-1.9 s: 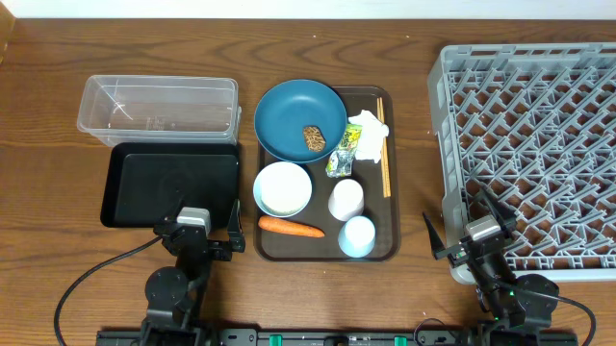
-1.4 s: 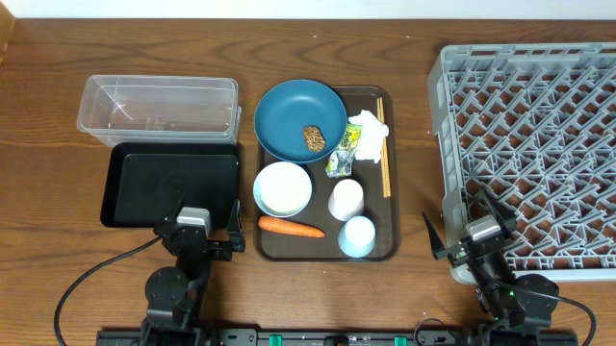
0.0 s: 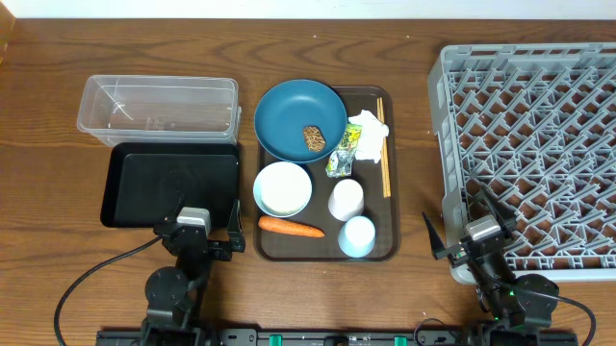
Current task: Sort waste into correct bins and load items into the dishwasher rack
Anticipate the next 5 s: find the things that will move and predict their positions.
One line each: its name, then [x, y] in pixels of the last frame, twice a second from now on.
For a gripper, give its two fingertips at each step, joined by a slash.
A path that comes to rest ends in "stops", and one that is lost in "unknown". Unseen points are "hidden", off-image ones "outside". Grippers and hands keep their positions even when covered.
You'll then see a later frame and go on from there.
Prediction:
robot's right gripper: [427, 212]/[477, 189] [427, 212]/[477, 189] [427, 212]/[477, 189] [427, 212]/[477, 189] [427, 212]/[477, 189] [427, 212]/[477, 189] [427, 212]/[477, 189] [427, 212]/[477, 189] [394, 256]/[428, 210] [389, 291]/[410, 240] [396, 263]/[430, 213]

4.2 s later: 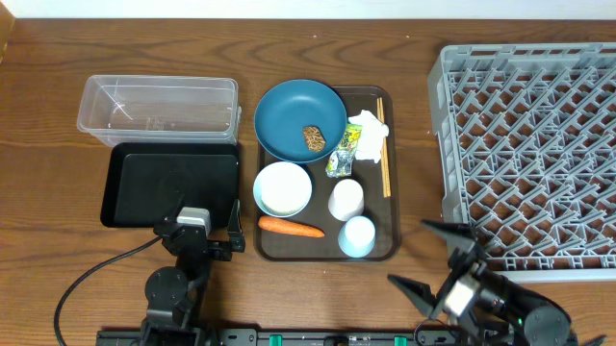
robot's left gripper: [186, 196]/[236, 201] [186, 196]/[236, 201] [186, 196]/[236, 201] [186, 196]/[236, 201] [186, 196]/[236, 201] [186, 196]/[236, 201] [186, 196]/[236, 201] [206, 196]/[251, 205] [217, 211]/[258, 219] [217, 181]/[262, 187] [219, 185]/[267, 185]
robot's right gripper: [391, 274]/[418, 225] [390, 285]/[414, 233] [402, 250]/[443, 203] [405, 243]/[447, 198] [469, 186]/[529, 182] [522, 190]/[576, 216] [513, 194]/[566, 218] stops

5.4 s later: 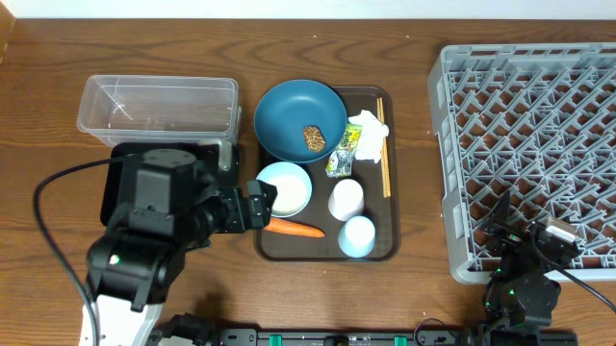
robot's left gripper: [231, 191]/[277, 190] [258, 193]/[304, 194] [266, 195]/[311, 198] [271, 187]/[315, 190] [277, 180]/[320, 175] [276, 188]/[318, 179] [283, 188]/[325, 180] [285, 185]/[323, 180] [290, 188]/[321, 184] [295, 189]/[320, 187] [303, 190]/[312, 189]

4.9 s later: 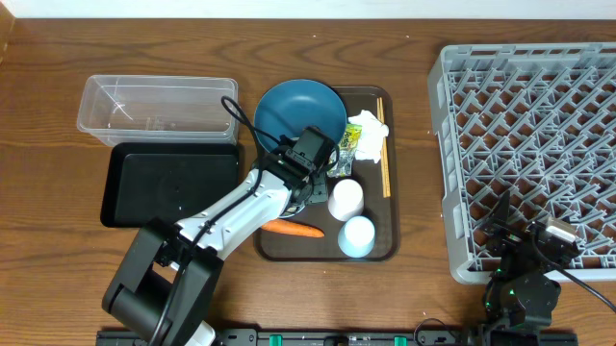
robot's left gripper: [302, 190]/[313, 189] [305, 190]/[311, 190] [308, 188]/[309, 188] [308, 175]/[309, 175] [295, 185]/[314, 183] [294, 190]/[327, 187] [295, 196]/[335, 191] [312, 194]/[314, 193] [297, 195]/[328, 192] [311, 193]/[314, 193] [311, 193]/[312, 192]

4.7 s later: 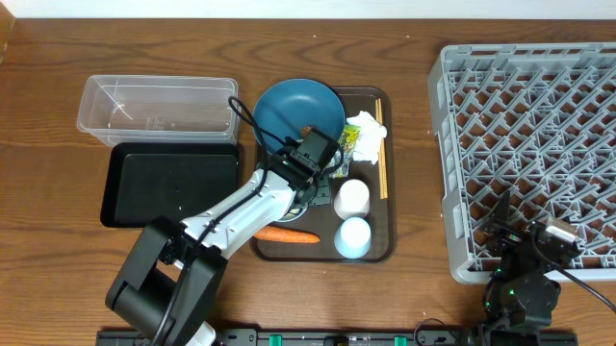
robot's left gripper: [311, 193]/[312, 193] [311, 192]/[312, 192] [310, 193]/[311, 193] [312, 191]/[313, 191] [310, 189]/[311, 189] [307, 186]/[308, 186] [300, 194]/[338, 197] [294, 194]/[324, 194] [287, 200]/[331, 201] [292, 202]/[327, 203] [303, 205]/[314, 205]

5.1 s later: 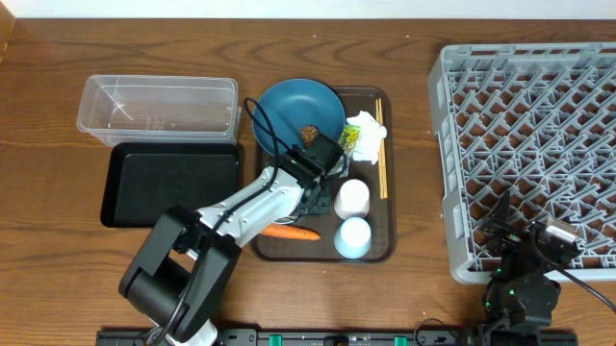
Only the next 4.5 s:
light blue bowl of rice: [283, 196] [281, 199] [279, 198] [280, 198] [281, 191] [277, 180] [243, 166] [210, 162] [188, 166] [166, 170]
robot's left gripper: [306, 204]/[312, 204] [307, 202]/[309, 202] [308, 200]/[309, 200] [310, 199]/[311, 199] [307, 196]/[308, 197] [302, 185]/[303, 185] [265, 159]/[266, 159] [227, 143]/[228, 143] [192, 135]/[193, 135] [174, 138]/[175, 137]

